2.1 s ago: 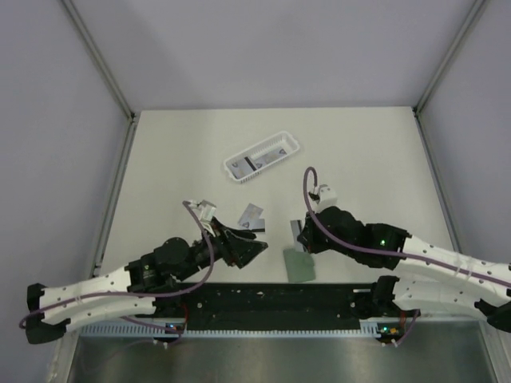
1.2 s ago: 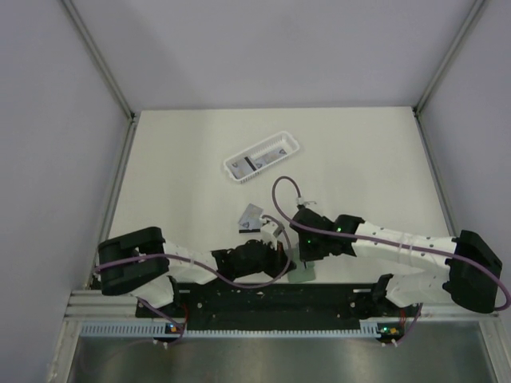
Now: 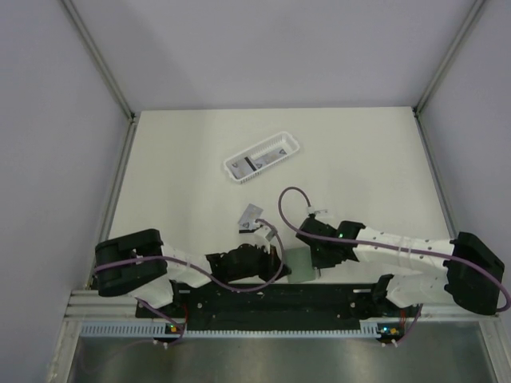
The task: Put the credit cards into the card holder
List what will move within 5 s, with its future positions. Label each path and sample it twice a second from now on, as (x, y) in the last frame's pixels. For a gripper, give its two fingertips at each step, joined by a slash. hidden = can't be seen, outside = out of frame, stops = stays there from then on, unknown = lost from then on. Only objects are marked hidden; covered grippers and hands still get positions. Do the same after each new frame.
green card holder: (299, 265) (299, 264) (295, 262) (283, 260) (276, 258) (271, 261) (274, 261) (278, 259) (283, 257) (289, 257) (294, 257)
grey card with black stripe: (319, 265) (316, 263) (303, 259) (287, 261) (278, 259) (276, 258) (280, 257) (286, 256) (292, 255) (302, 254) (313, 252)
robot's left gripper: (290, 270)/(290, 270) (286, 272)/(286, 272) (286, 272)/(286, 272) (269, 270)/(269, 270) (270, 268)/(270, 268) (269, 276)/(269, 276) (245, 272)/(245, 272) (255, 266)/(255, 266) (269, 259)/(269, 259) (276, 265)/(276, 265) (280, 268)/(280, 268)
robot's right gripper: (317, 264)/(317, 264) (313, 265)/(313, 265) (301, 261)/(301, 261) (282, 265)/(282, 265) (270, 263)/(270, 263) (269, 262)/(269, 262) (272, 263)/(272, 263) (274, 263)/(274, 263) (284, 257)/(284, 257) (293, 252)/(293, 252) (309, 252)/(309, 252)

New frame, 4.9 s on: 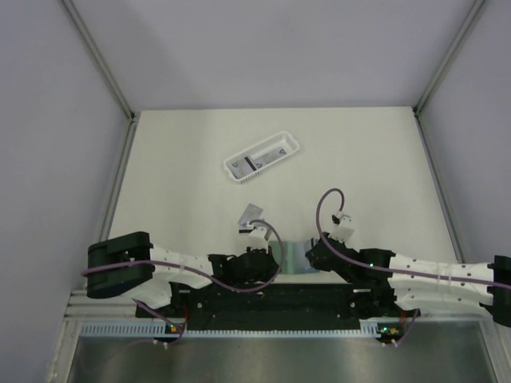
grey card with black stripe: (311, 253) (321, 251) (314, 254) (318, 257) (324, 258) stops
robot's left gripper: (279, 268)/(279, 268) (280, 268)/(280, 268) (280, 268)/(280, 268) (280, 268)/(280, 268) (280, 269)/(280, 269) (293, 252)/(293, 252) (314, 250)/(314, 250) (326, 251)/(326, 251) (313, 258)/(313, 258) (309, 258)/(309, 258) (296, 261)/(296, 261)
robot's right gripper: (307, 253)/(307, 253) (316, 251)/(316, 251) (309, 256)/(309, 256) (313, 258)/(313, 258) (322, 259)/(322, 259) stops

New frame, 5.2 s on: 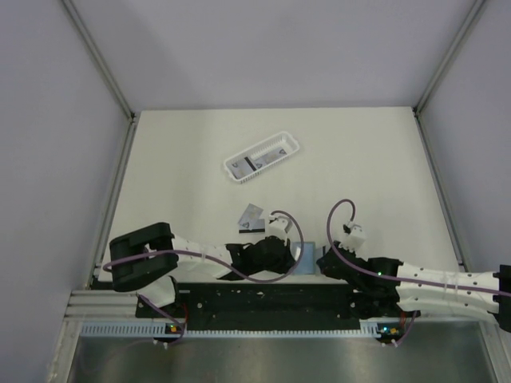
grey card with black stripe: (323, 259) (322, 260) (309, 260) (309, 273) (312, 276) (312, 273) (311, 270) (310, 267) (304, 262) (296, 258) (292, 257)
robot's left gripper: (293, 261)/(293, 261) (290, 262)/(290, 262) (290, 262)/(290, 262) (290, 262)/(290, 262) (290, 262)/(290, 262) (291, 262)/(291, 262) (291, 262)/(291, 262) (289, 261)/(289, 261) (285, 253)/(285, 253) (277, 253)/(277, 253) (276, 254)/(276, 254)
robot's right gripper: (319, 261)/(319, 261) (321, 259)/(321, 259) (302, 264)/(302, 264) (303, 274)/(303, 274) (307, 278)/(307, 278) (308, 273)/(308, 273) (305, 270)/(305, 270) (306, 267)/(306, 267) (304, 263)/(304, 263) (288, 259)/(288, 259) (285, 259)/(285, 259)

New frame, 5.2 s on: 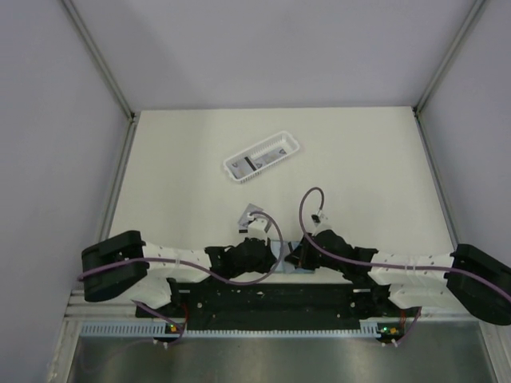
robot's left gripper: (275, 259)/(275, 259) (275, 260)/(275, 260) (275, 260)/(275, 260) (276, 261)/(276, 261) (276, 261)/(276, 261) (275, 261)/(275, 261) (271, 261)/(271, 261) (263, 259)/(263, 259) (263, 260)/(263, 260) (267, 259)/(267, 259) (267, 258)/(267, 258)
robot's right gripper: (287, 258)/(287, 258) (295, 261)/(295, 261) (306, 258)/(306, 258) (291, 254)/(291, 254) (291, 260)/(291, 260) (290, 262)/(290, 262) (287, 262)/(287, 262) (287, 263)/(287, 263) (287, 264)/(287, 264) (289, 261)/(289, 261) (287, 256)/(287, 256)

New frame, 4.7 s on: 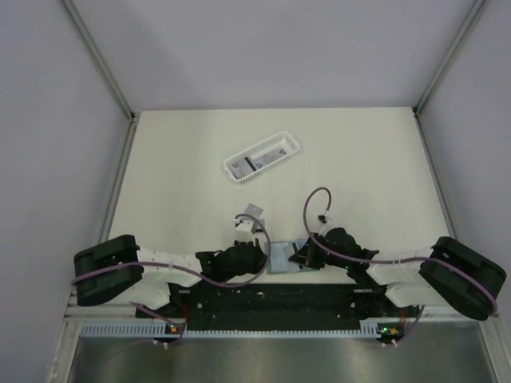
robot's right gripper: (291, 258)/(291, 258) (286, 255)/(286, 256) (290, 253)/(295, 254) (296, 254)/(301, 255) (301, 256)/(304, 256) (301, 254)/(301, 254) (297, 251)/(297, 251) (295, 250)/(295, 250) (291, 254)/(291, 254) (287, 256)/(292, 257) (289, 258)/(295, 259)

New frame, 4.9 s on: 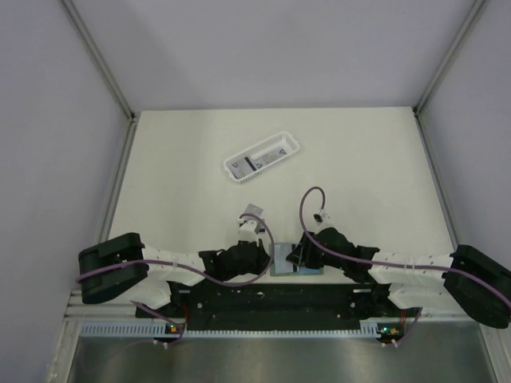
grey card with black stripe: (252, 226) (252, 226) (252, 226) (252, 226) (252, 226) (252, 226) (252, 226) (251, 227) (249, 233) (246, 243) (244, 250)
plain grey card: (251, 215) (251, 215) (251, 215) (251, 215) (251, 215) (251, 216) (250, 216) (250, 217) (249, 222) (248, 231) (247, 238)
robot's left gripper: (271, 260)/(271, 260) (272, 260)/(272, 260) (272, 260)/(272, 260) (272, 260)/(272, 260) (266, 260)/(266, 260) (240, 228)/(240, 228) (232, 234)/(232, 234) (232, 232)/(232, 232) (235, 226)/(235, 226) (233, 234)/(233, 234) (233, 240)/(233, 240)
robot's right gripper: (288, 258)/(294, 258) (292, 258)/(299, 259) (288, 258)/(295, 258) (285, 259)/(292, 259) (290, 237)/(301, 236) (271, 220)/(279, 218) (264, 215)/(266, 215) (259, 219)/(259, 219) (255, 224)/(255, 224) (252, 240)/(252, 240) (252, 243)/(252, 243)

